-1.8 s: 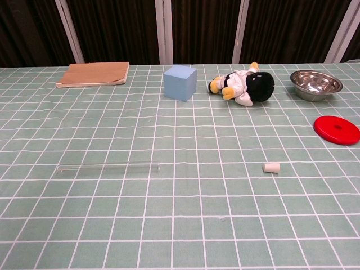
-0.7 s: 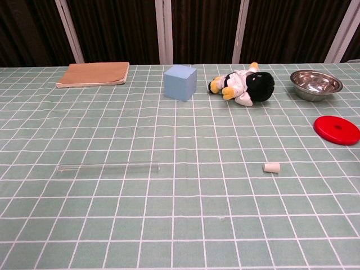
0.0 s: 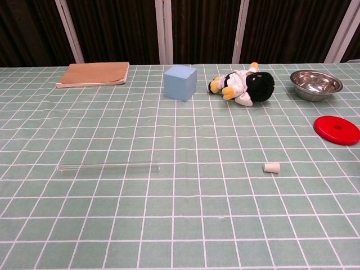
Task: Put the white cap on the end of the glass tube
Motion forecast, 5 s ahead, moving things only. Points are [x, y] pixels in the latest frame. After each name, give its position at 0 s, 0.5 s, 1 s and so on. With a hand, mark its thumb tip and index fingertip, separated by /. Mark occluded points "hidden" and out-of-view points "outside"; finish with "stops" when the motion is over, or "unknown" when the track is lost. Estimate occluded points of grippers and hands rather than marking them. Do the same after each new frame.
clear glass tube: [109, 167] [109, 167] [109, 167] [109, 167] [109, 167] [109, 162] [114, 139] [89, 106] [69, 89] [59, 85] [62, 90]
left robot hand: outside [60, 151]/[63, 129] [78, 165]/[78, 145] [101, 171]/[100, 155] [104, 176]/[100, 162] [107, 170]/[100, 162] [110, 147]/[104, 140] [82, 114]/[79, 107] [61, 98]/[60, 92] [52, 96]/[51, 89] [55, 100]/[53, 94]
right robot hand: outside outside outside outside outside outside outside outside [310, 172]/[299, 151] [287, 171]/[285, 158] [272, 175]/[267, 159]

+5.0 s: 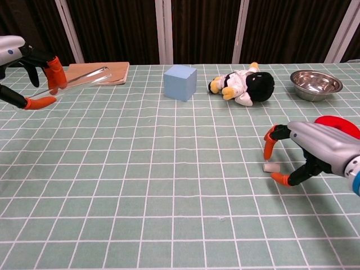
clear glass tube: [62, 90] [59, 88] [58, 89] [57, 89] [59, 88] [77, 90] [106, 86] [123, 79] [130, 78] [138, 81] [145, 81]
white cap: [272, 168] [272, 168] [272, 167] [271, 166] [270, 158] [273, 115] [263, 52] [245, 33] [236, 30] [216, 35] [205, 38]
left robot hand: [55, 100]/[53, 94] [53, 98]/[51, 92] [51, 99]/[50, 93] [50, 99]/[48, 93] [53, 98]/[51, 93] [71, 99]/[69, 94] [99, 95]/[97, 90] [117, 88]/[114, 84] [126, 88]/[121, 85] [133, 91]/[128, 88] [141, 91]/[136, 88]
right robot hand: [272, 175]/[267, 159] [274, 174]/[269, 159] [275, 172]/[271, 158] [275, 172]/[274, 159] [274, 165]/[274, 153] [278, 122]/[278, 109] [269, 60]/[268, 45] [252, 41]/[250, 25] [244, 37]/[240, 21] [224, 41]/[219, 26] [213, 44]/[208, 29]

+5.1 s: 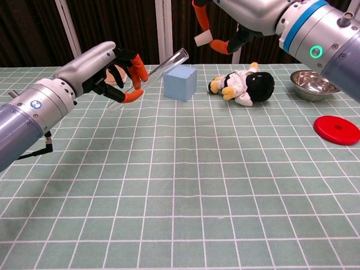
clear glass tube: [147, 81] [152, 78] [154, 77] [155, 77] [158, 78] [160, 79] [159, 82] [159, 81] [151, 88] [141, 112] [135, 141]
white cap: [204, 38] [201, 39] [201, 41] [200, 43] [200, 43] [200, 45] [199, 50] [201, 48] [194, 60] [185, 96] [180, 138]
left robot hand: [142, 91]/[138, 88] [147, 89]/[142, 86] [148, 88]/[143, 86] [150, 89]/[145, 86] [152, 89]/[147, 86] [156, 90]/[150, 88] [155, 91]/[150, 88] [156, 90]/[150, 87] [148, 97]/[143, 94] [137, 121]/[133, 116] [130, 146]/[126, 141]
right robot hand: [211, 44]/[206, 30] [209, 45]/[204, 31] [208, 47]/[203, 33] [208, 49]/[203, 34] [208, 49]/[202, 35] [208, 49]/[202, 37] [207, 55]/[201, 42] [210, 55]/[179, 7] [229, 51]/[197, 0] [244, 45]/[215, 0] [249, 43]/[221, 0]

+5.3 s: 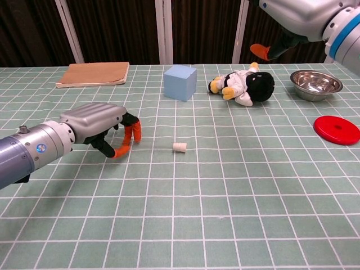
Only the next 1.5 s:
clear glass tube: [134, 146] [139, 132] stops
white cap: [179, 147] [181, 136] stops
left robot hand: [128, 148]/[125, 145] [105, 132]/[116, 105] [72, 127]/[84, 87] outside
right robot hand: [251, 48]/[224, 0] [276, 65]/[250, 6] [311, 85]/[290, 14] outside

